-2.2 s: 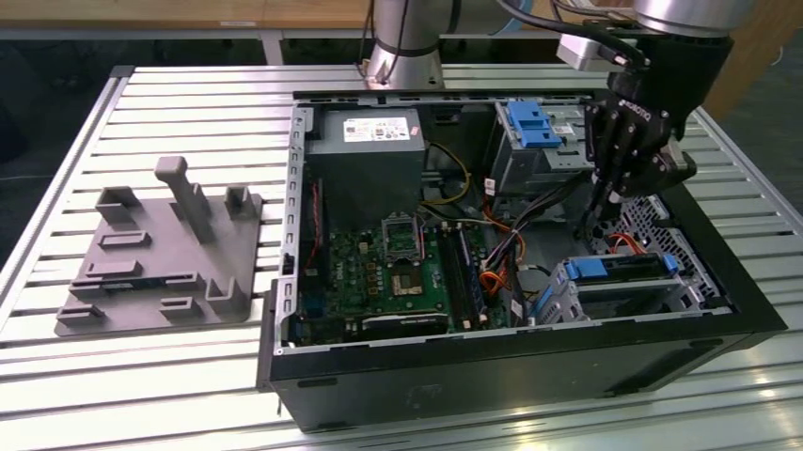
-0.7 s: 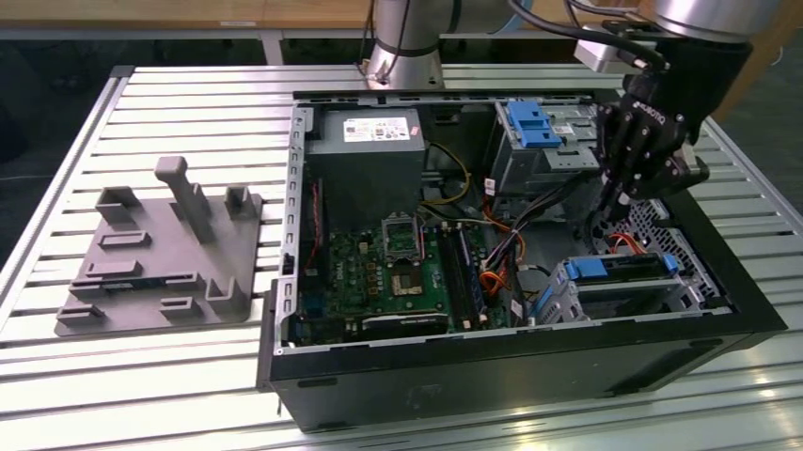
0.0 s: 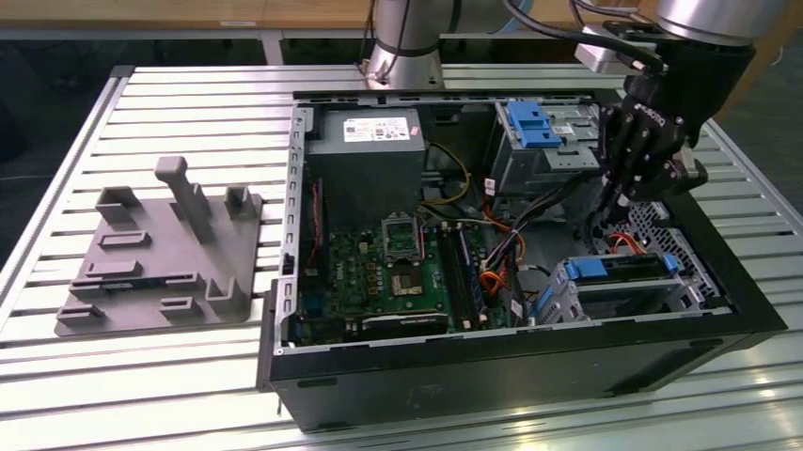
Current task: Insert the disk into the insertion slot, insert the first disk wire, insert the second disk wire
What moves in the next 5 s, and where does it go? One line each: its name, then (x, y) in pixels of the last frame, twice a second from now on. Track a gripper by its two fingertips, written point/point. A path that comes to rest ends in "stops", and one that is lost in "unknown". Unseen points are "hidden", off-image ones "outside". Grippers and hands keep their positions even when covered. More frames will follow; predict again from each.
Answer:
black disk cable connector: (604, 224) (604, 227) (605, 229) (605, 231) (606, 234) (608, 238) (609, 243) (612, 248) stops
gripper: (604, 214)/(609, 221) (605, 217)/(610, 224) (606, 220)/(610, 227) (606, 222)/(611, 229) (607, 224)/(612, 231) (609, 228)/(613, 235) (611, 232)/(616, 240) (615, 238)/(619, 246) stops

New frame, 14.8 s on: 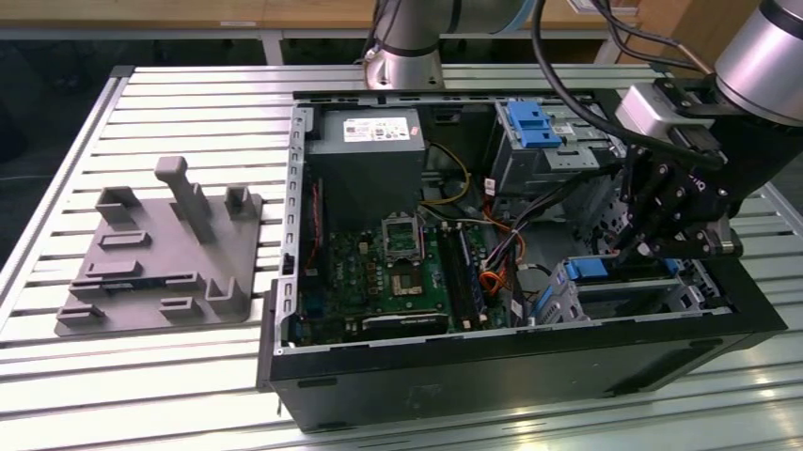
gripper: (621, 252)/(626, 261) (621, 253)/(626, 261) (620, 253)/(625, 262) (619, 254)/(624, 263) (619, 255)/(624, 264) (618, 256)/(623, 265) (619, 258)/(624, 267) (620, 247)/(632, 267) (634, 224)/(651, 250) stops

